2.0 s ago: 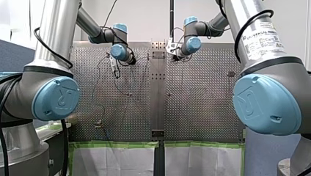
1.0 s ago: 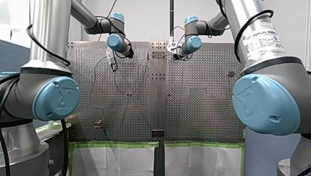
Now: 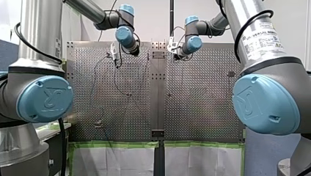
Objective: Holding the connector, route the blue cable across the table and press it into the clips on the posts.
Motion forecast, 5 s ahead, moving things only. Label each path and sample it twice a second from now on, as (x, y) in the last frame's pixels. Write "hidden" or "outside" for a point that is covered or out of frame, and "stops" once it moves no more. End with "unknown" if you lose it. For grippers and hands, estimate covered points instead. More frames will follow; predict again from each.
robot's left gripper: (137, 51) (145, 50) (157, 47) (172, 47) (164, 55) (158, 54) (159, 53) (159, 56) (158, 56) (157, 58) (156, 65)
robot's right gripper: (175, 57) (175, 57) (175, 57) (175, 57) (176, 57) (176, 57) (176, 57) (175, 57) (175, 57) (174, 57) (174, 64)

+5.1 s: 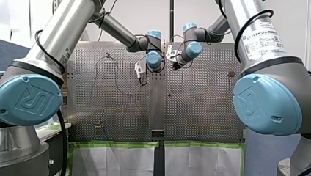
blue cable with connector: (124, 83) (125, 84) (127, 85) (128, 86) (130, 87) (130, 87) (131, 87) (132, 87) stops
robot's left gripper: (157, 67) (159, 75) (159, 90) (164, 93) (164, 95) (164, 96) (162, 95) (162, 94) (161, 95) (165, 93) (179, 86)
robot's right gripper: (174, 67) (178, 76) (180, 85) (181, 93) (184, 94) (186, 95) (189, 94) (191, 93) (193, 93) (195, 94) (197, 94)

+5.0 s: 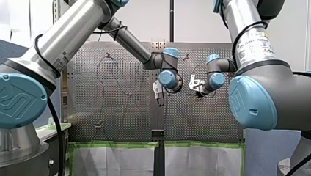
blue cable with connector: (134, 87) (134, 87) (134, 87) (134, 87) (134, 87) (134, 86) (135, 86) (135, 85) (136, 83) (137, 82) (138, 81)
robot's left gripper: (179, 86) (180, 89) (183, 97) (183, 98) (183, 92) (183, 94) (183, 94) (184, 87) (185, 75) (186, 67) (183, 65)
robot's right gripper: (197, 94) (201, 93) (201, 93) (201, 93) (201, 93) (201, 93) (201, 90) (201, 84) (201, 70) (201, 61) (200, 55)

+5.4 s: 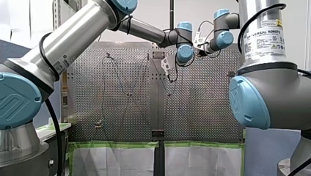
robot's left gripper: (181, 61) (178, 58) (179, 61) (180, 63) (180, 64) (186, 63) (183, 54) (181, 44) (176, 38) (178, 63) (175, 87)

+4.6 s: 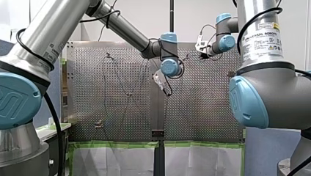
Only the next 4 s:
robot's left gripper: (178, 68) (172, 92) (160, 111) (152, 121) (151, 124) stops

